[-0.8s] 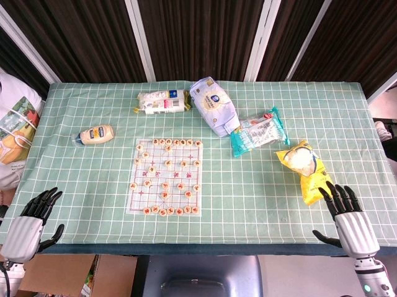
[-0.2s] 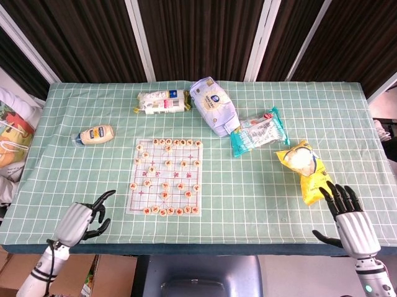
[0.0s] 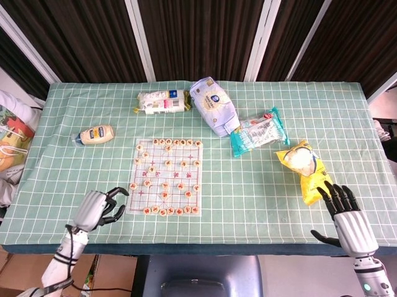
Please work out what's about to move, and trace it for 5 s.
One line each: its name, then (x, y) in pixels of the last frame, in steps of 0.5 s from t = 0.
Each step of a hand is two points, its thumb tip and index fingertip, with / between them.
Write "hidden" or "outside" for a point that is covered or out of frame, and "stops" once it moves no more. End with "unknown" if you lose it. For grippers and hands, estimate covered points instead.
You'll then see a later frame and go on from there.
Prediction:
round wooden xiangqi piece with red character: (165, 195) (165, 195) (165, 195) (165, 195) (165, 195) (165, 195) (166, 194) (166, 177) (170, 165) (170, 161) (168, 162)
left robot hand: (124, 206)/(128, 195) (144, 192)/(147, 184) (155, 198)/(158, 189) (160, 199)/(163, 189) (163, 199)/(167, 190) (164, 199)/(167, 190) (164, 198)/(167, 189) (166, 181)/(167, 173) (170, 169)/(170, 161) (170, 165)/(170, 157) (168, 166)/(168, 158)

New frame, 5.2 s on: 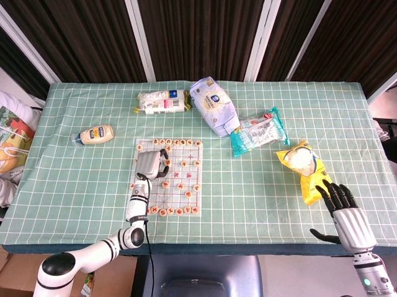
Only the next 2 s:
left robot hand: (167, 166)/(167, 158) (167, 166)/(167, 158) (167, 167)/(168, 159) (169, 166)/(171, 153) (117, 192)/(118, 166)
right robot hand: (310, 230)/(316, 186) (310, 231)/(315, 186) (312, 231)/(317, 186) (314, 230)/(320, 186) (316, 231)/(324, 187)

